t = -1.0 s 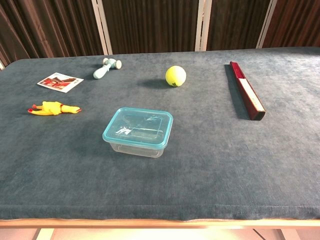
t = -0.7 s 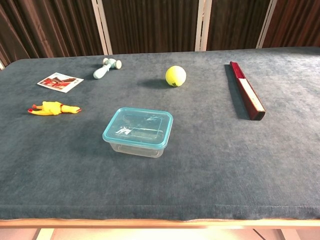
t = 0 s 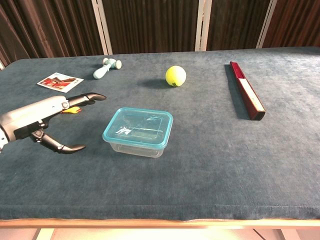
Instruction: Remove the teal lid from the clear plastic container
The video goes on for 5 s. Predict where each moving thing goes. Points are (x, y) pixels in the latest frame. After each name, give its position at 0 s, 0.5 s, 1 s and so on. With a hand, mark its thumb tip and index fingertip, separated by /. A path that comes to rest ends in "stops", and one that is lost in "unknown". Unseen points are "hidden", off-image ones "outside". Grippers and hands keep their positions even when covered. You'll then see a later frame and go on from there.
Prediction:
teal plastic lid: (138, 127) (138, 127) (143, 125) (144, 125) (147, 124) (150, 123) (158, 133) (164, 135) stops
clear plastic container: (138, 133) (138, 133) (143, 130) (144, 130) (147, 129) (150, 129) (158, 138) (164, 140) stops
left robot hand: (85, 146)/(106, 98) (106, 145)/(125, 100) (120, 143)/(138, 100) (125, 144)/(144, 102) (135, 144)/(155, 103) (139, 143)/(157, 100) (147, 154)/(164, 106) (154, 157)/(170, 108) (156, 157)/(172, 108) stops
right robot hand: outside outside outside outside outside outside (319, 140)/(307, 92) (260, 155)/(237, 122) (216, 161)/(202, 142) (199, 160)/(192, 145) (191, 163)/(186, 149)

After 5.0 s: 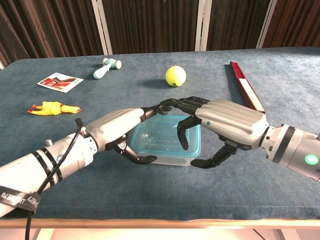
teal plastic lid: (166, 136) (166, 135) (166, 134) (167, 133) (170, 132) (169, 130) (169, 127) (173, 113) (201, 88) (252, 100) (261, 132)
left robot hand: (157, 158)/(172, 109) (157, 158)/(172, 109) (157, 158)/(172, 109) (155, 160)/(171, 112) (153, 163)/(171, 117) (150, 164)/(169, 114) (150, 160)/(169, 107) (145, 152)/(163, 102) (118, 127)/(133, 76) (64, 117)/(76, 65) (29, 128)/(41, 77)
right robot hand: (191, 163)/(186, 149) (191, 159)/(187, 145) (193, 156)/(188, 141) (194, 149)/(189, 133) (194, 140)/(188, 124) (191, 135)/(184, 119) (191, 134)/(186, 123) (192, 122)/(193, 113) (220, 97)/(222, 89) (272, 110)/(270, 101) (295, 149)/(287, 130)

